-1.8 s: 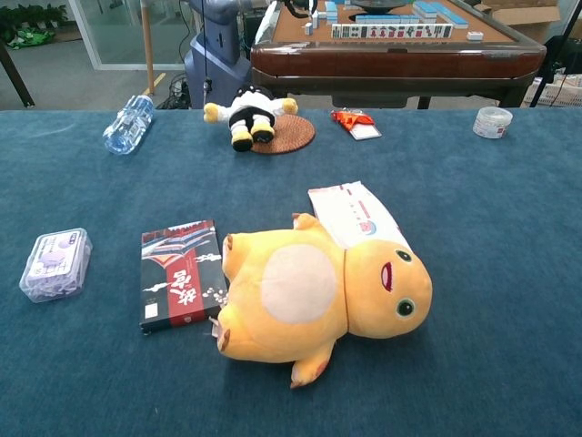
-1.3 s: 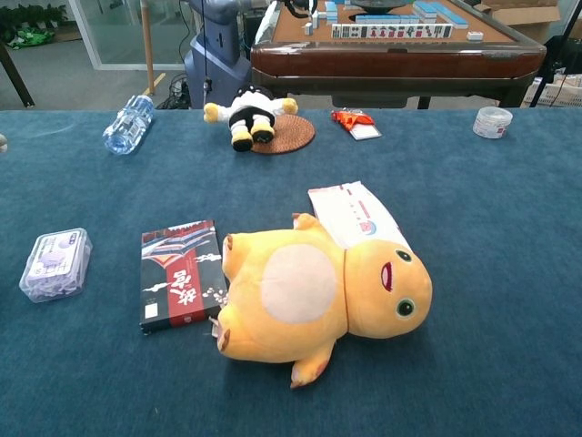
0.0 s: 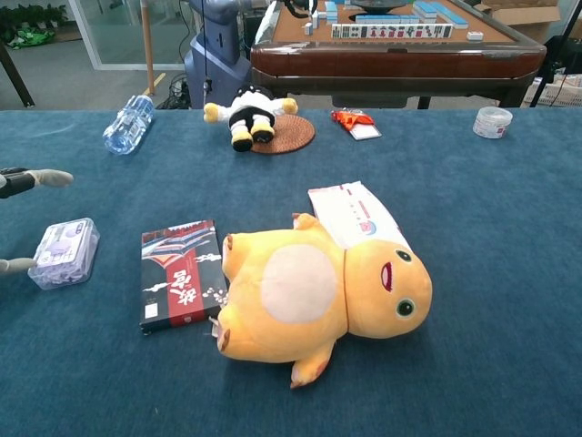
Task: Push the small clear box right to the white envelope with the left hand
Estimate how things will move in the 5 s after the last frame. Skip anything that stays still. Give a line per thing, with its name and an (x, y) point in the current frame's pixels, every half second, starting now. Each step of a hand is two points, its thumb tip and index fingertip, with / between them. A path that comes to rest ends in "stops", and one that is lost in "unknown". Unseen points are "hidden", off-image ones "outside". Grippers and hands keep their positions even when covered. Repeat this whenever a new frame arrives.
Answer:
small clear plastic box: (64, 253) (71, 242) (81, 233) (88, 229) (88, 229) (88, 229) (91, 225) (94, 219) (94, 219) (95, 215) (100, 206)
five-fingered robot hand: (36, 263)/(73, 178) (40, 247)/(72, 169) (53, 234)/(83, 155) (60, 231)/(93, 143) (70, 239)/(107, 149) (81, 245)/(120, 158) (90, 233)/(127, 150) (98, 217)/(131, 137) (89, 232)/(124, 148) (95, 232)/(129, 152) (106, 220)/(136, 142)

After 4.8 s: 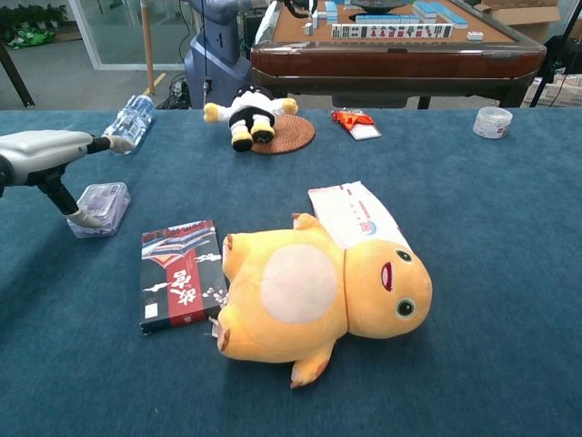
small clear plastic box: (98, 209) (103, 201) (103, 201) (103, 201) (105, 201) (116, 198) (134, 193) (151, 190) stops
five-fingered robot hand: (102, 225)/(135, 147) (112, 212)/(138, 136) (73, 202)/(100, 118) (59, 203)/(85, 122) (75, 205)/(100, 129) (95, 197)/(118, 120) (113, 188)/(135, 112) (138, 182)/(160, 106) (145, 177)/(168, 102) (125, 182)/(148, 107) (122, 186)/(145, 113)

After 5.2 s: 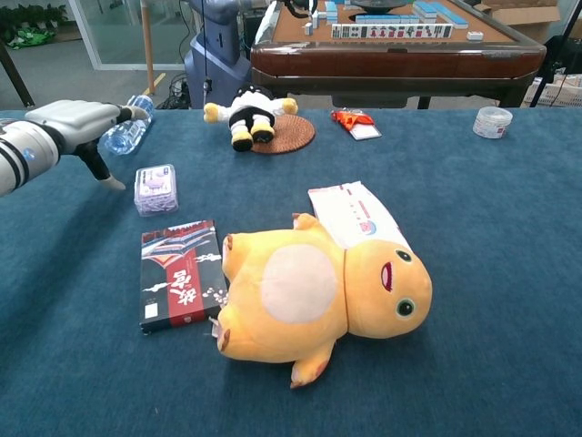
small clear plastic box: (156, 189) (158, 189) (169, 187) (184, 185) (197, 182) (207, 180) (211, 179) stops
five-fingered robot hand: (125, 188)/(148, 116) (137, 187)/(160, 114) (150, 186)/(171, 114) (164, 185)/(186, 114) (178, 185)/(201, 115) (189, 181)/(212, 110) (171, 174)/(193, 105) (151, 167)/(169, 123) (154, 164)/(170, 154) (159, 162)/(181, 155) (173, 162)/(194, 156)

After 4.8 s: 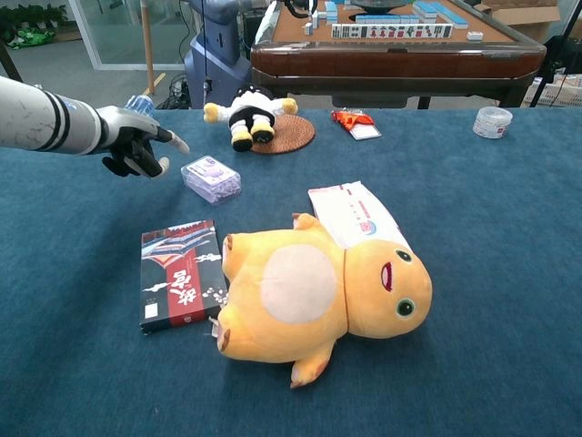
small clear plastic box: (211, 179) (217, 183) (226, 188) (226, 188) (229, 190) (234, 193) (234, 194) (236, 198) (250, 209) stops
five-fingered robot hand: (166, 159)/(188, 152) (182, 164)/(203, 160) (195, 163)/(218, 165) (190, 164)/(214, 166) (190, 164)/(213, 166) (196, 169)/(220, 171) (194, 172)/(219, 175) (196, 179)/(223, 180) (212, 188)/(242, 194) (214, 173)/(243, 178) (197, 183)/(223, 186)

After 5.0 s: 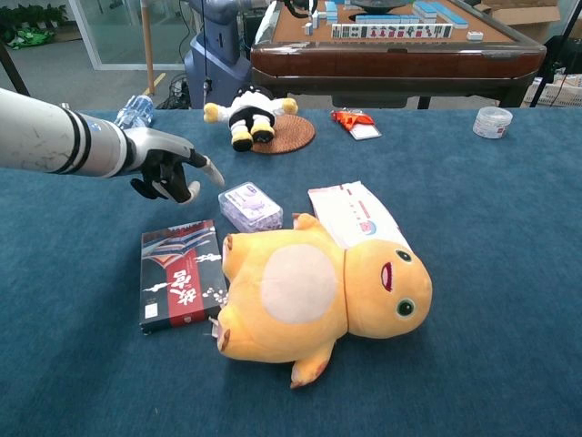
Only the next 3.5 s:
small clear plastic box: (250, 209) (256, 211) (269, 218) (279, 227) (287, 234) stops
five-fingered robot hand: (197, 183)/(223, 186) (207, 189)/(234, 191) (224, 193)/(251, 196) (236, 199)/(264, 202) (246, 204)/(276, 208) (216, 158)/(250, 159) (89, 115)/(135, 96) outside

